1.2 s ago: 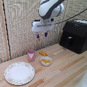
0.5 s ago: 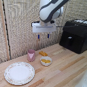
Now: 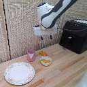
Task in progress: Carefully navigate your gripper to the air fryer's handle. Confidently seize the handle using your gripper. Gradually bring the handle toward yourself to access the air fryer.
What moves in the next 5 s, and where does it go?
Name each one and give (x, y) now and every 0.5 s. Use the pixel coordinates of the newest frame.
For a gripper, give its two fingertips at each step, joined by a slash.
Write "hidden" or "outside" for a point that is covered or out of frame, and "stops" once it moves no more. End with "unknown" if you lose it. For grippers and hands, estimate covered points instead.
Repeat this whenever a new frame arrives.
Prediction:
gripper: (51, 39)/(43, 39) (53, 39)/(46, 39) (55, 39)/(49, 38) (57, 38)/(51, 36) (60, 39)/(54, 37) (63, 39)/(58, 37) (66, 41)/(62, 39) (71, 42)/(66, 39) (73, 43)/(68, 40) (72, 43)/(68, 41) (72, 43)/(69, 42)

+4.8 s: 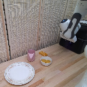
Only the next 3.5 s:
black air fryer drawer with handle: (72, 41) (72, 41) (71, 42) (70, 42) (69, 42) (69, 43) (68, 44) (65, 46)
gripper: (72, 43)/(69, 42) (71, 43)/(69, 42) (71, 43)/(68, 42) (69, 44)/(67, 43) (67, 45)/(64, 44) (66, 45)/(64, 44) (64, 47)/(61, 46) (59, 49)/(57, 48)

